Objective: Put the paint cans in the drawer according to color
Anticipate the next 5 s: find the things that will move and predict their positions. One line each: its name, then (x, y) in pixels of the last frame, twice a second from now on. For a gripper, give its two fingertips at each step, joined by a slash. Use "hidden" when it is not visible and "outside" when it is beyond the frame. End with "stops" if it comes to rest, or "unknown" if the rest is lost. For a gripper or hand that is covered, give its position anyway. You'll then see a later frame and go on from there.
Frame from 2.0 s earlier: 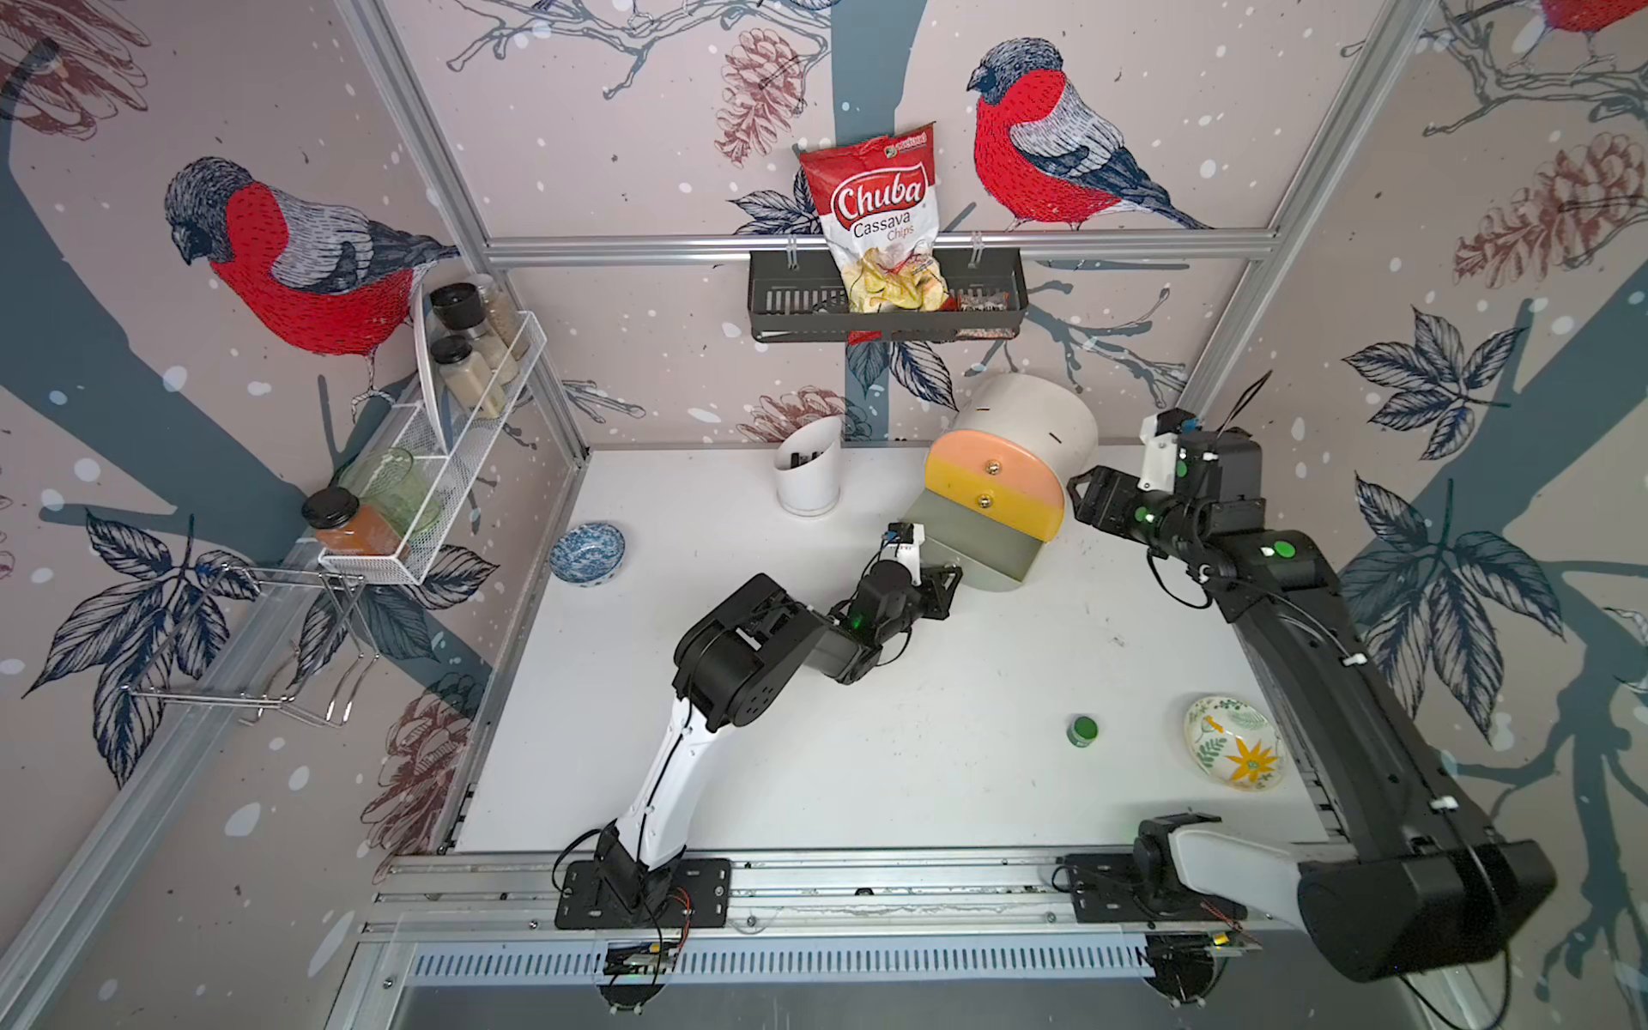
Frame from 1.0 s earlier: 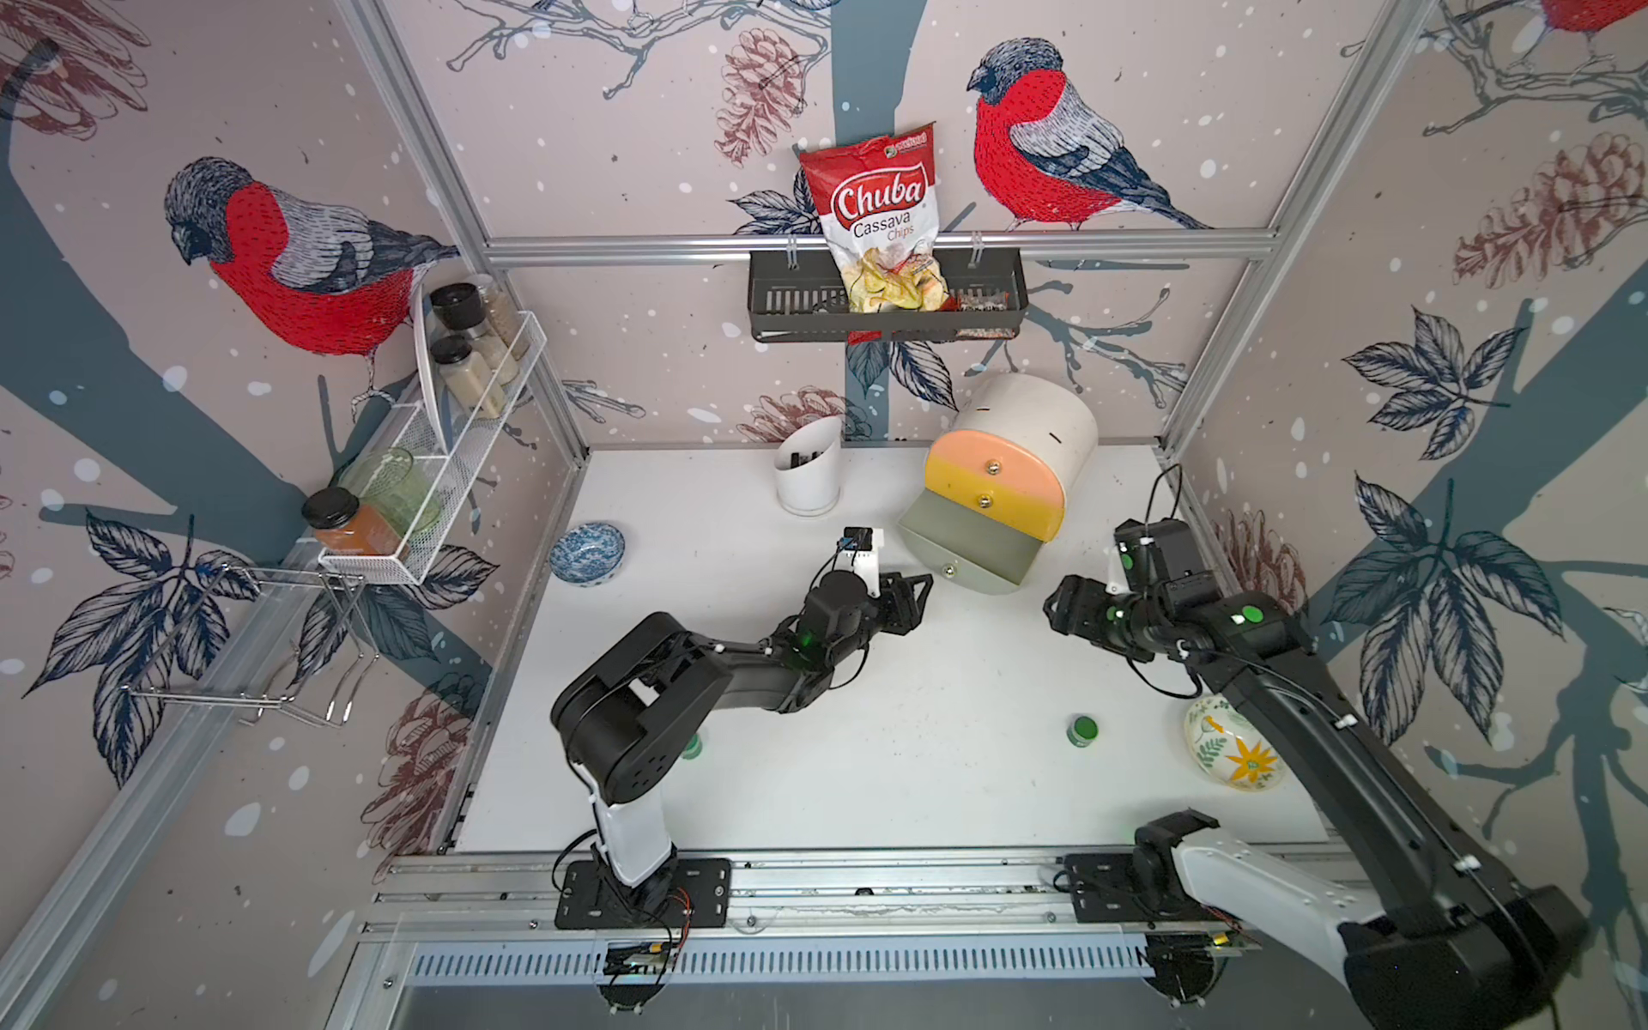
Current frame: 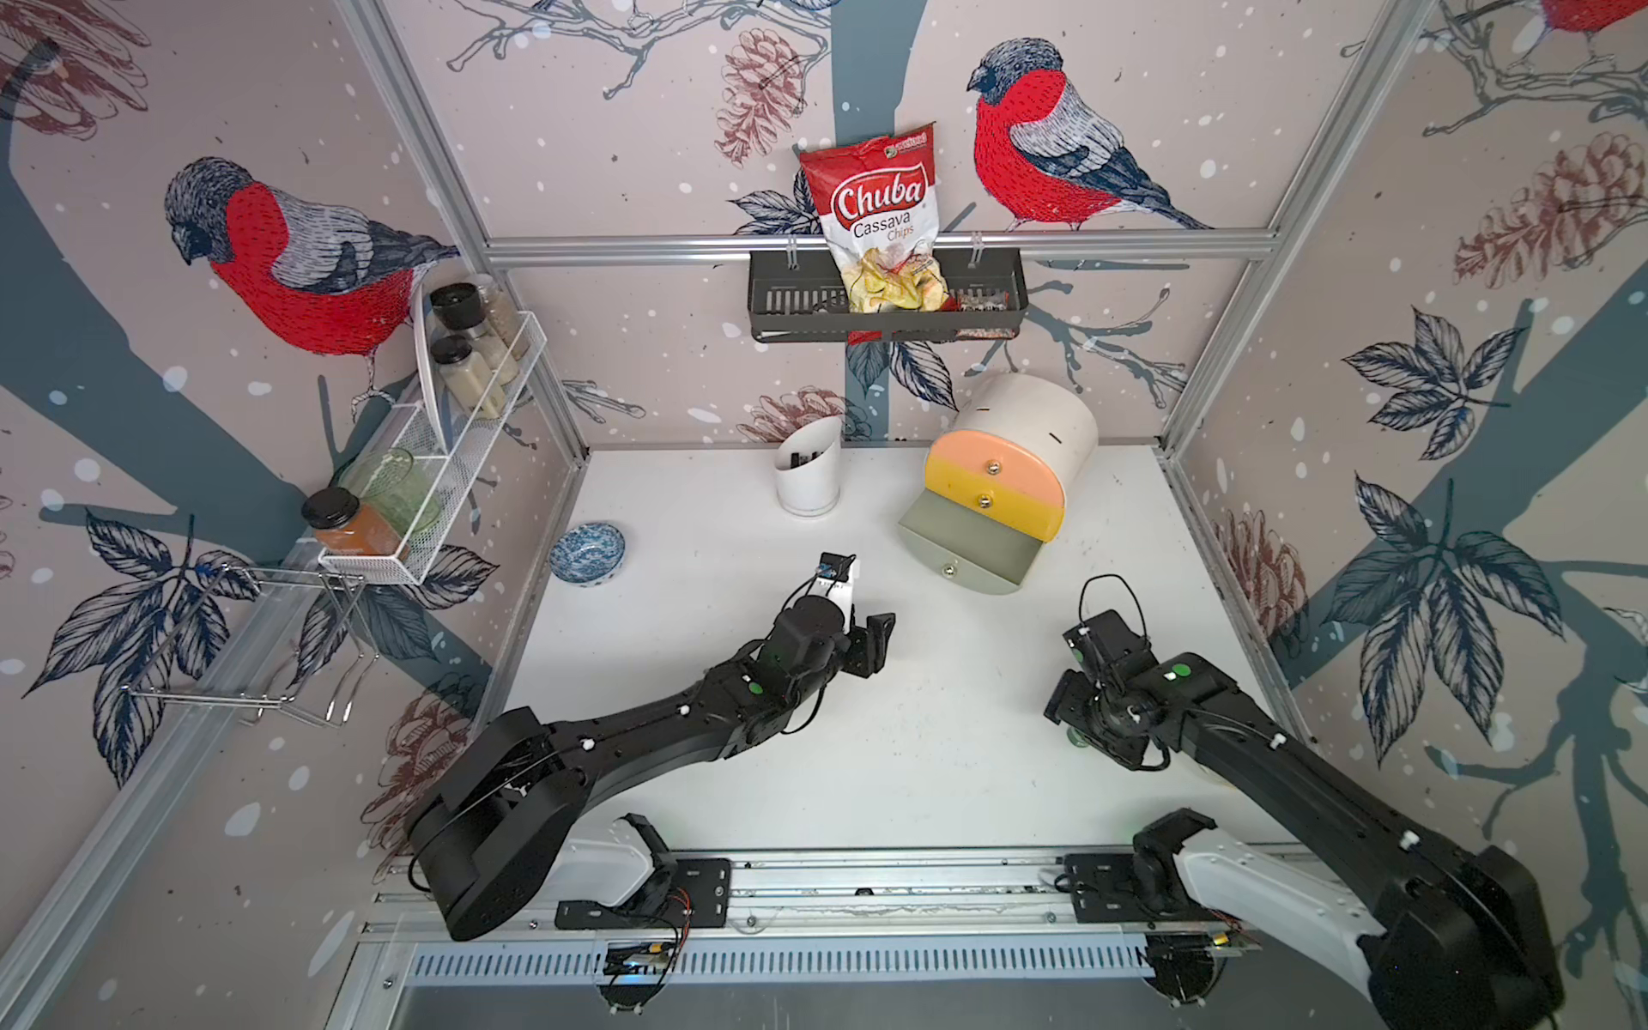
robot's left gripper: (854, 608)/(893, 618) (853, 610)/(892, 620) (850, 601)/(890, 611) (839, 594)/(882, 604) (832, 600)/(875, 611) (827, 602)/(871, 612) (824, 605)/(867, 615) (822, 607)/(865, 616) (820, 607)/(863, 617) (784, 616)/(832, 616) (695, 705)/(760, 679)
robot's right gripper: (1055, 710)/(1104, 741) (1065, 716)/(1106, 743) (1066, 722)/(1092, 738) (1041, 619)/(1062, 630) (997, 539)/(1018, 545) (988, 541)/(1009, 547) (984, 549)/(1005, 555) (976, 551)/(999, 558) (974, 551)/(998, 559) (972, 549)/(1000, 557) (967, 529)/(998, 539)

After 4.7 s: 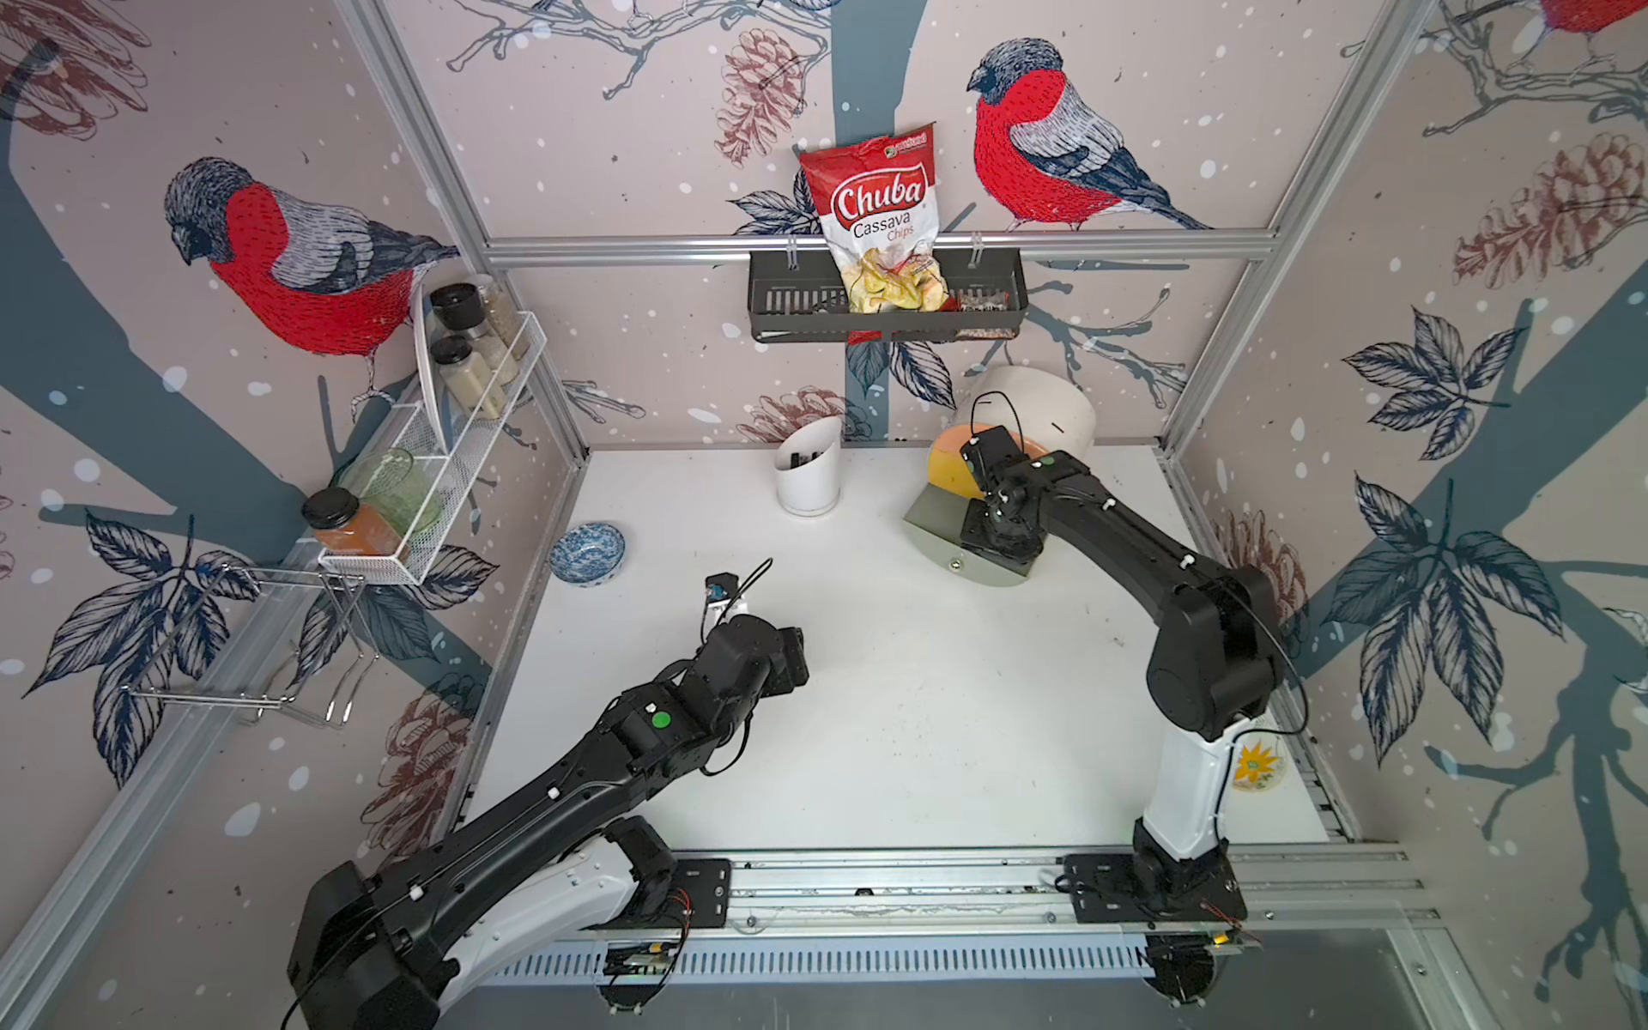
robot's left gripper: (745, 644)/(799, 634) (674, 732)/(738, 699) (663, 755)/(708, 725) (692, 733)/(708, 726) (801, 650)/(820, 649) (880, 565)/(898, 567) (930, 509)/(948, 513) (937, 515)/(953, 520) (945, 520)/(961, 525) (947, 515)/(970, 523) (946, 497)/(975, 507)
robot's right gripper: (971, 544)/(1000, 553) (964, 522)/(996, 532) (973, 535)/(1009, 546) (995, 539)/(1032, 552) (1027, 555)/(1064, 571) (1063, 579)/(1098, 597) (1072, 583)/(1107, 603) (1071, 587)/(1105, 606) (1076, 570)/(1109, 591) (1100, 526)/(1132, 548) (1098, 456)/(1130, 474)

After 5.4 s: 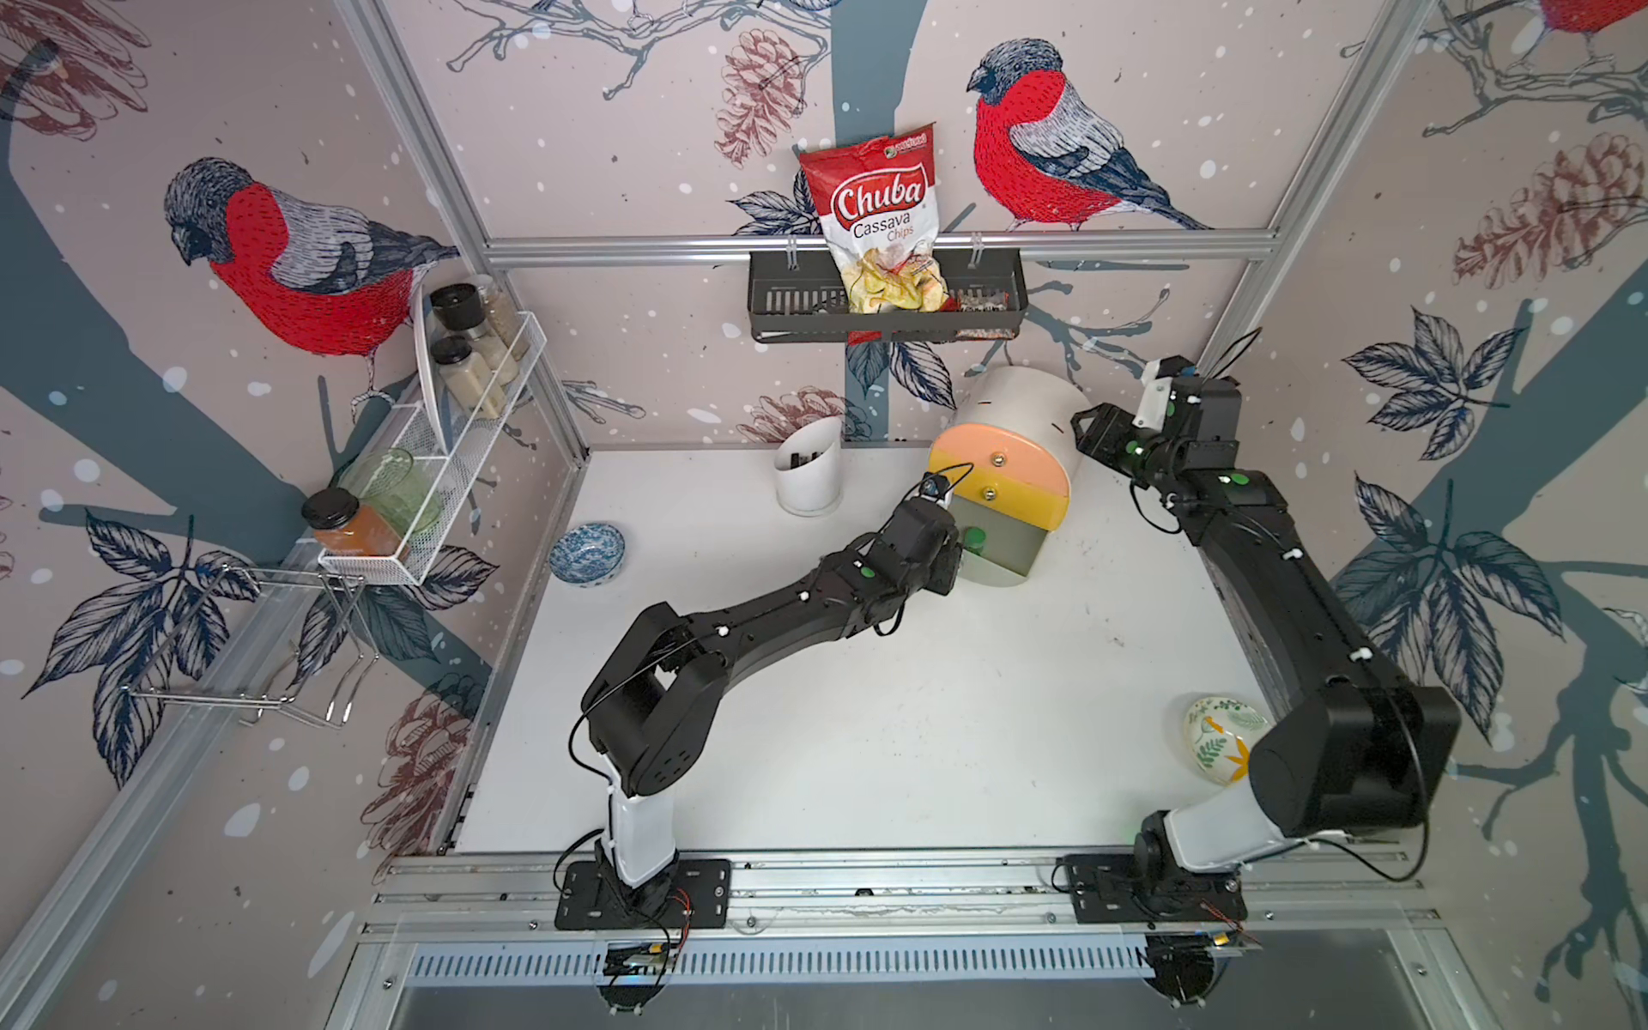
grey-green drawer: (979, 536) (979, 536) (979, 536) (979, 535) (982, 528) (988, 513) (994, 505) stops
robot's left gripper: (922, 539)/(955, 550) (927, 574)/(955, 584) (939, 574)/(962, 582) (950, 562)/(965, 568) (961, 552)/(972, 556) (970, 535)/(981, 539) (976, 524)/(988, 527) (975, 524)/(988, 527) (978, 515)/(993, 516) (971, 510)/(991, 512) (963, 519)/(978, 520)
robot's right gripper: (1073, 418)/(1101, 432) (1033, 408)/(1060, 420) (1022, 413)/(1049, 424) (1019, 410)/(1046, 420) (1011, 407)/(1039, 416) (1008, 407)/(1035, 415) (1001, 408)/(1029, 415) (1000, 410)/(1028, 416) (1001, 411)/(1028, 419) (1003, 408)/(1030, 416) (1021, 410)/(1049, 421)

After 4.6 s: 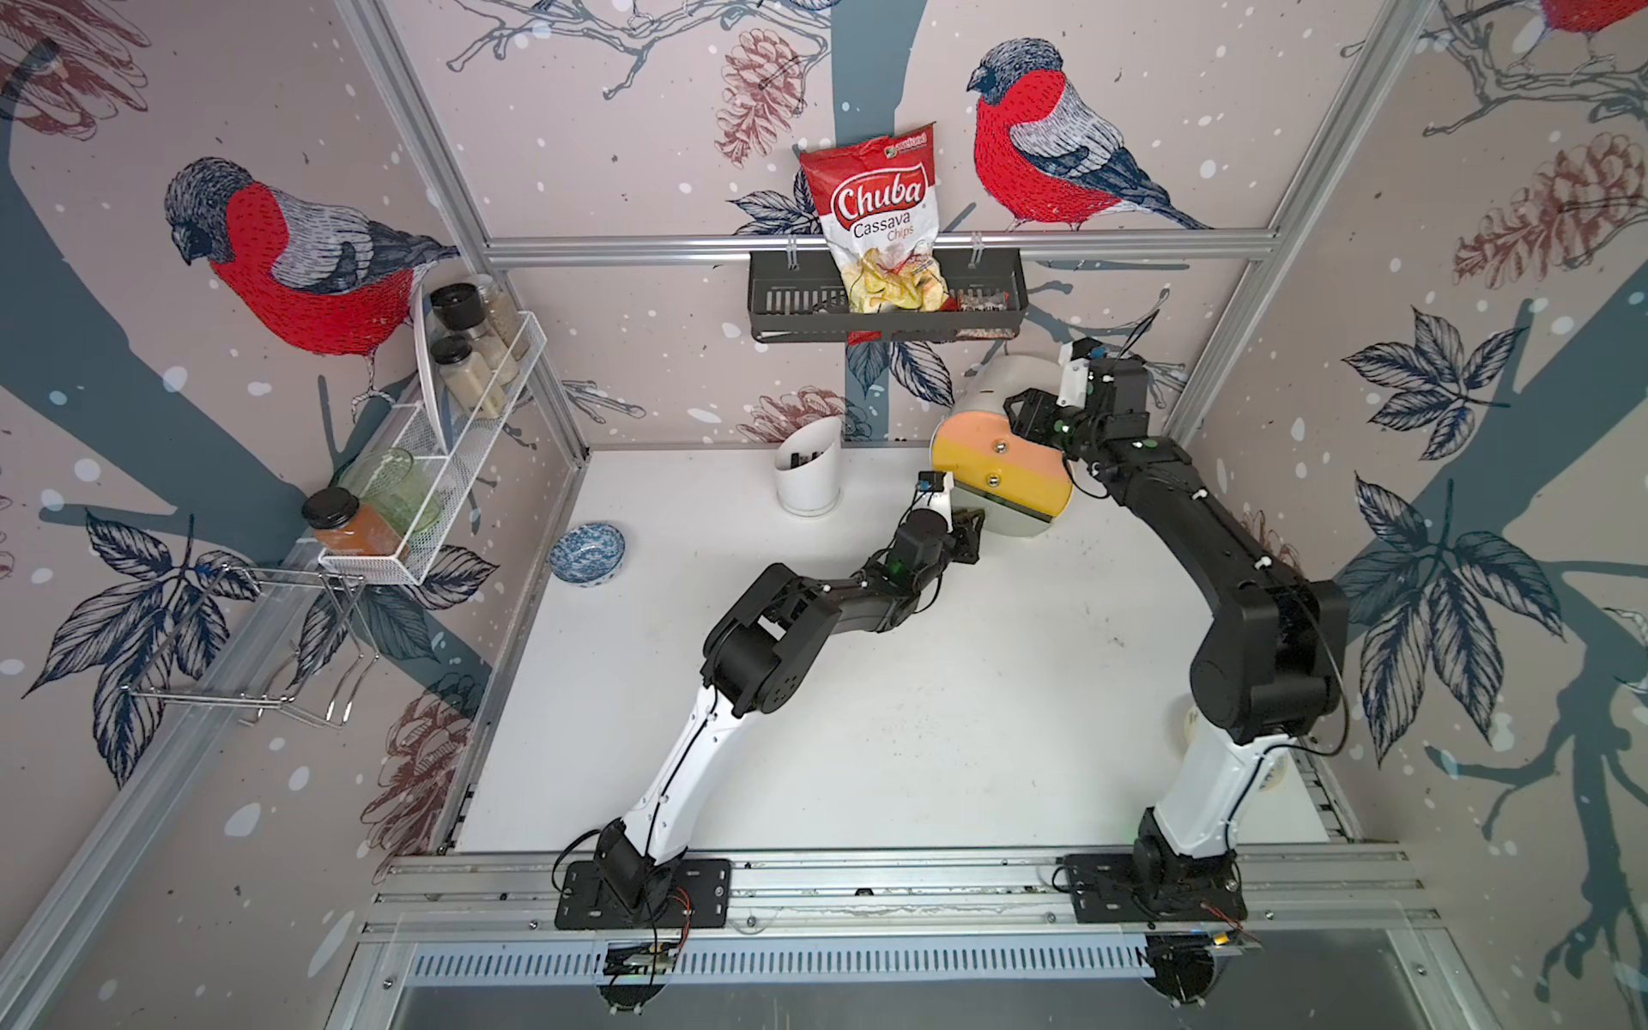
robot's left gripper: (968, 512)/(984, 513) (963, 519)/(978, 520) (970, 507)/(985, 508) (970, 515)/(980, 516) (967, 516)/(979, 516) (939, 519)/(952, 518) (952, 503)/(962, 503) (943, 512)/(956, 512) (831, 523)/(875, 525) (640, 588)/(705, 569) (599, 622)/(664, 600)
robot's right gripper: (1003, 408)/(1030, 416) (1031, 414)/(1062, 428) (1028, 388)/(1064, 404) (1030, 383)/(1068, 399) (1010, 396)/(1047, 410) (1007, 397)/(1044, 411) (1001, 399)/(1039, 413) (1002, 405)/(1041, 418) (1051, 461)/(1107, 479) (1090, 550)/(1154, 572) (1108, 582)/(1173, 604)

